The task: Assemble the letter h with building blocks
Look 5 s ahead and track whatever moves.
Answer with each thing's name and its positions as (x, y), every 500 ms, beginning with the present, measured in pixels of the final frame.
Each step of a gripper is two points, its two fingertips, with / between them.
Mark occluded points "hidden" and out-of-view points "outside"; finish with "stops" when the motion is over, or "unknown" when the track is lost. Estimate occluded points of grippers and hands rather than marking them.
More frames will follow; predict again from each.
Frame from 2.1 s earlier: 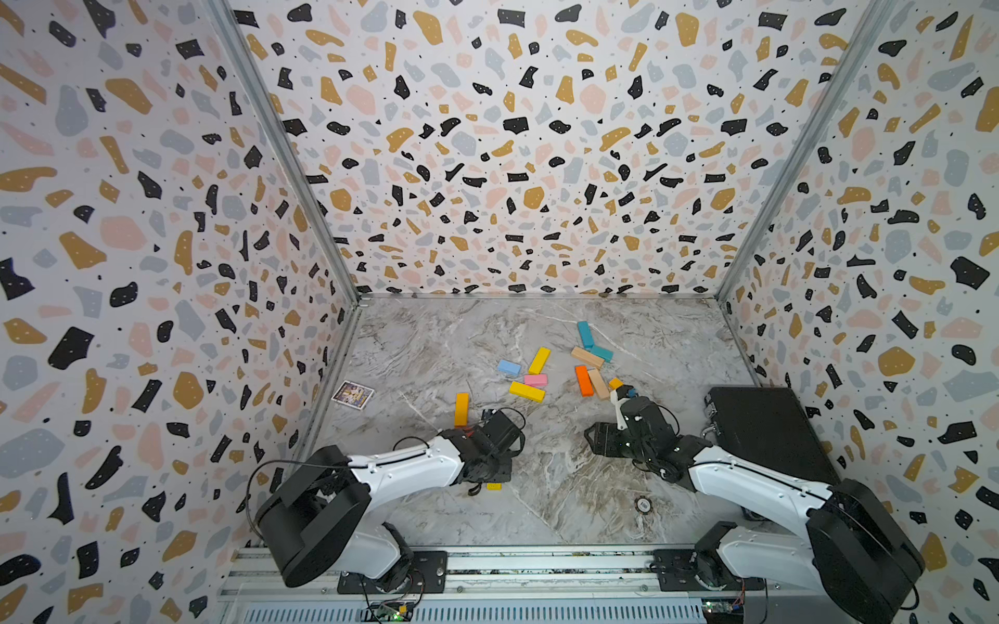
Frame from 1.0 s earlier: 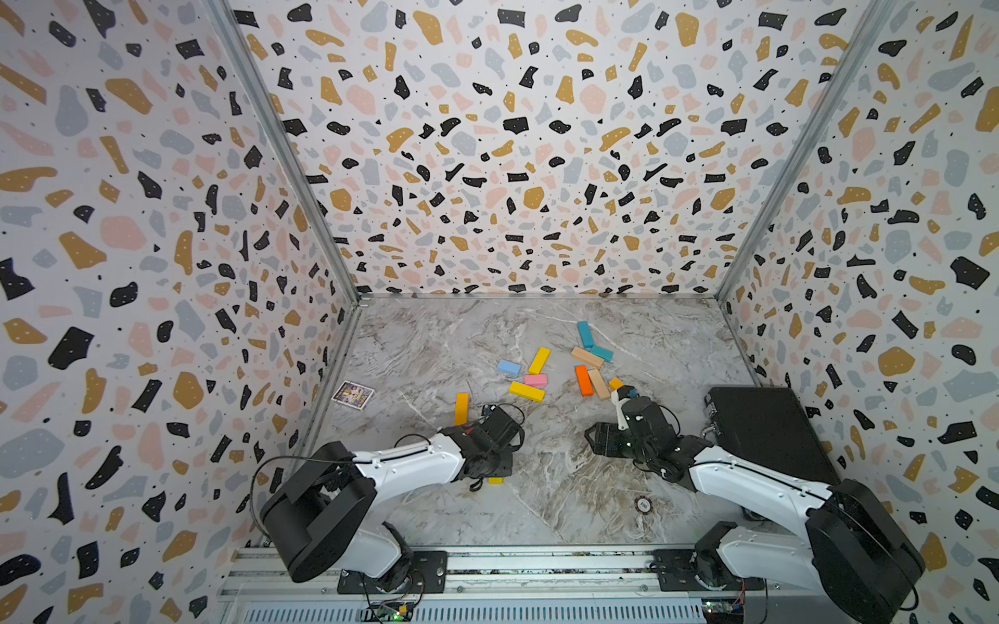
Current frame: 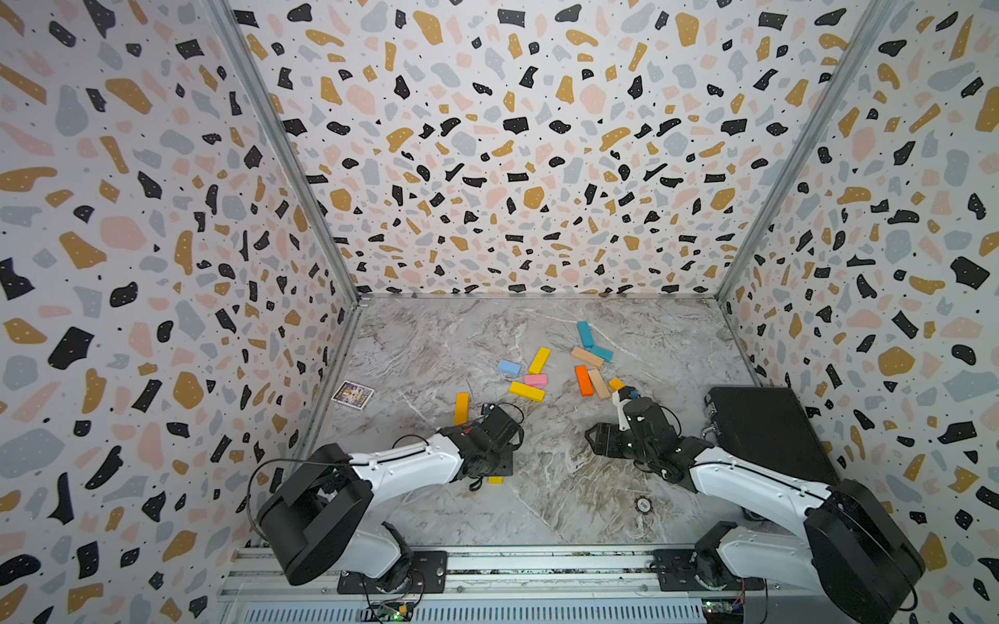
robot's left gripper: (485, 461)/(508, 461) (484, 408)/(526, 410) (444, 405)/(489, 418) (444, 415)/(487, 431) (445, 417)/(488, 434) (449, 420)/(490, 438) (442, 421)/(484, 439) (433, 420)/(476, 437) stops
robot's right gripper: (586, 434)/(610, 437) (581, 432)/(603, 433) (548, 440)/(571, 434) (521, 392)/(545, 382) (521, 400)/(542, 390) (521, 402)/(533, 394) (524, 409)/(535, 407) (514, 405)/(525, 405) (515, 409)/(526, 408) (507, 409)/(527, 408) (518, 378)/(544, 377)

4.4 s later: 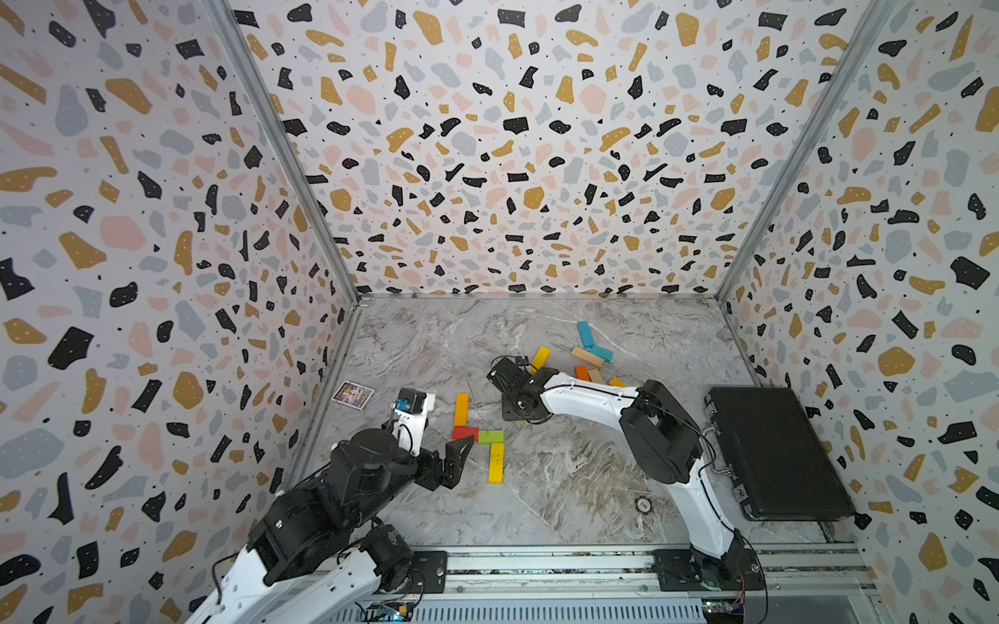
robot's right gripper: (510, 410)/(527, 409) (513, 387)/(539, 386) (513, 392)/(543, 384) (508, 393)/(535, 379) (509, 393)/(534, 378) (509, 393)/(535, 378) (524, 369)/(557, 367) (527, 376)/(555, 377) (532, 379)/(557, 379) (535, 380)/(557, 379) (531, 411)/(554, 409)

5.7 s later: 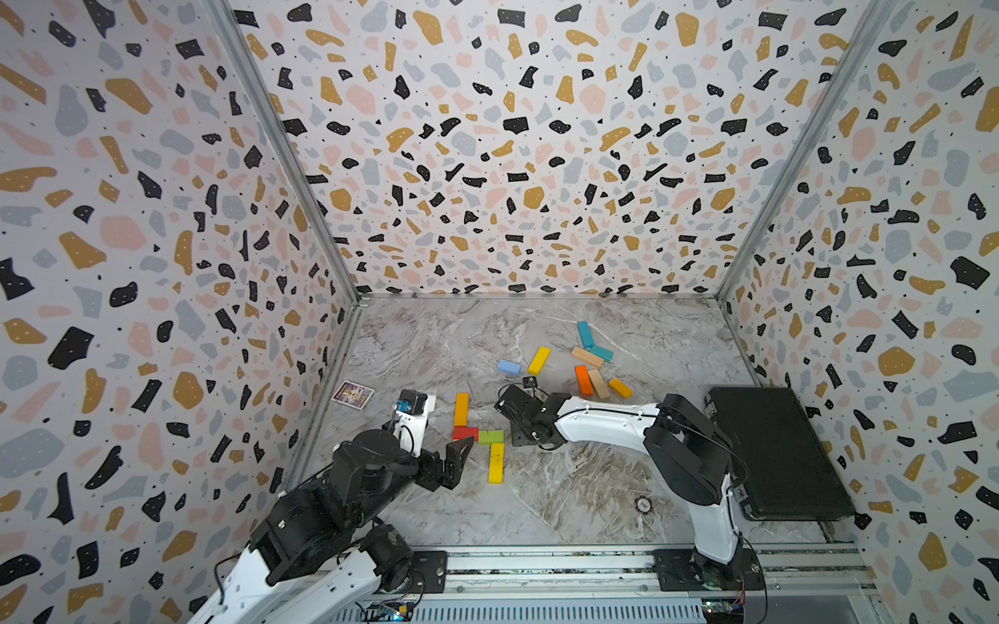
robot's left gripper: (429, 422)/(473, 439) (429, 422)/(472, 439) (429, 422)/(472, 439) (429, 422)/(473, 439) (429, 422)/(473, 439) (431, 420)/(475, 435) (448, 407)/(492, 421) (447, 407)/(491, 423) (448, 408)/(491, 426) stops
robot's right gripper: (518, 432)/(542, 429) (515, 430)/(538, 428) (515, 428)/(538, 426) (515, 424)/(540, 423) (510, 421)/(541, 419) (521, 375)/(554, 372) (576, 378)/(611, 381) (567, 381)/(590, 383) (609, 378)/(641, 390) (613, 375)/(642, 394) (607, 384)/(635, 399)

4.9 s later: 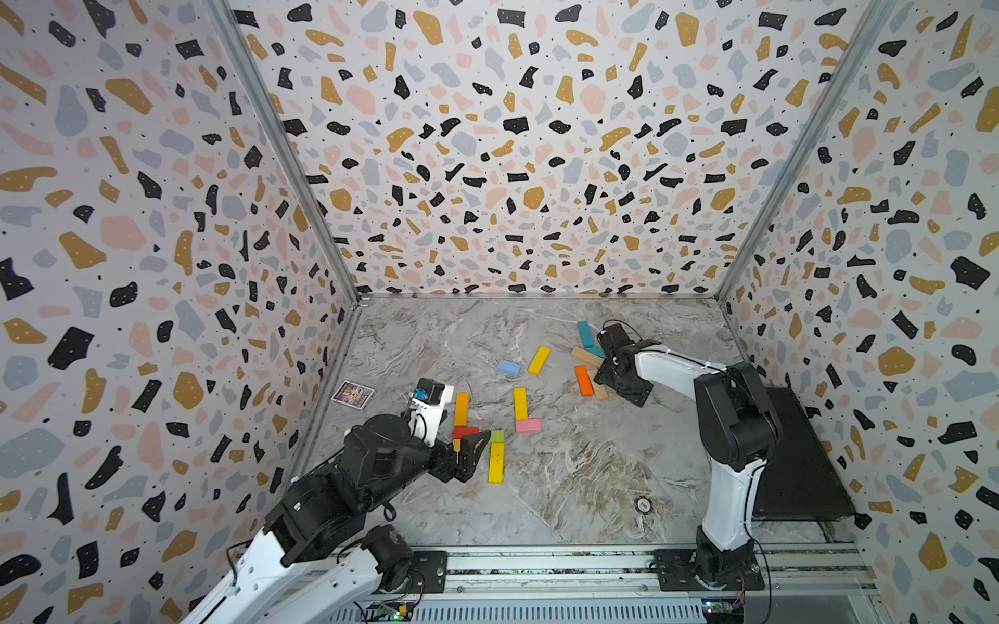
robot's right gripper: (607, 381)/(636, 398) (610, 388)/(631, 397) (588, 393)/(612, 393) (555, 438)/(577, 432) (547, 432)/(569, 426) (547, 429)/(568, 422) (546, 429)/(570, 422) (549, 414)/(579, 408) (549, 415)/(574, 418) (545, 417)/(568, 420) (542, 419)/(565, 421)

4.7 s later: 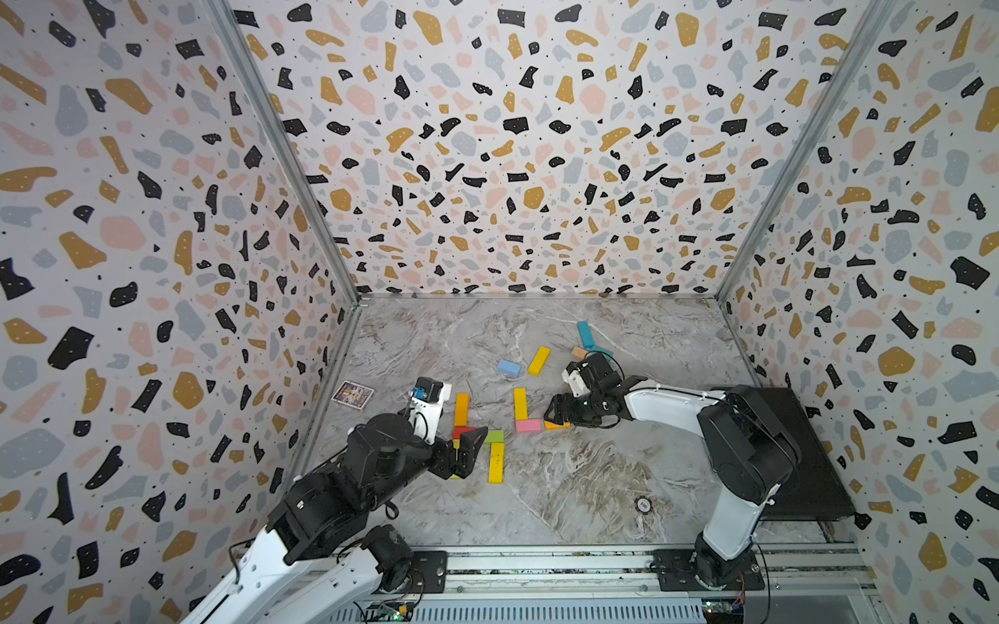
robot's left gripper: (444, 411)/(486, 430) (444, 411)/(487, 430) (445, 411)/(488, 429) (485, 389)/(525, 399) (525, 363)/(552, 372) (533, 356)/(553, 365) (532, 360)/(546, 367) (535, 360)/(543, 364) (523, 386)/(535, 388) (515, 447)/(527, 447) (519, 463)/(531, 464)
robot's right gripper: (544, 418)/(566, 421) (541, 420)/(563, 423) (546, 415)/(571, 418) (581, 402)/(608, 404) (591, 421)/(618, 423) (590, 424)/(616, 426) (591, 423)/(617, 425) (596, 420)/(623, 422) stops

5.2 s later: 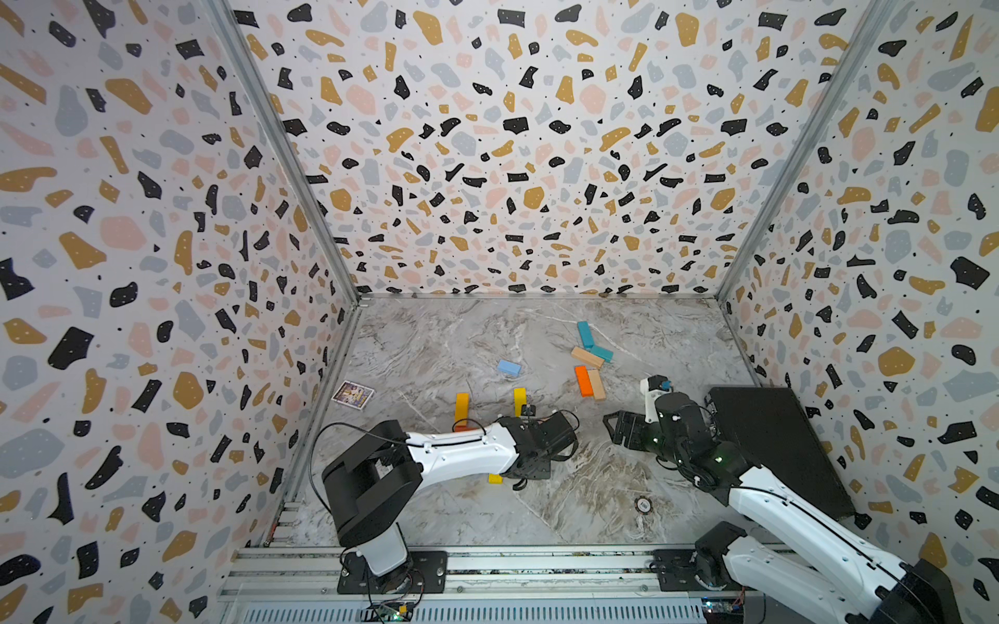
robot's left gripper: (520, 464)/(532, 465) (516, 462)/(527, 463) (516, 462)/(527, 462) (516, 458)/(527, 459) (516, 457)/(527, 458) (512, 457)/(531, 457) (517, 436)/(545, 437) (475, 387)/(521, 391) (445, 412)/(491, 429) (436, 419)/(480, 440) (435, 421)/(479, 442)
robot's right gripper: (605, 418)/(632, 423) (609, 416)/(637, 422) (609, 416)/(637, 422) (609, 417)/(636, 422) (609, 416)/(636, 422) (608, 417)/(636, 422) (608, 417)/(636, 422) (583, 433)/(608, 432) (536, 486)/(562, 469) (520, 477)/(550, 459) (511, 467)/(540, 448)

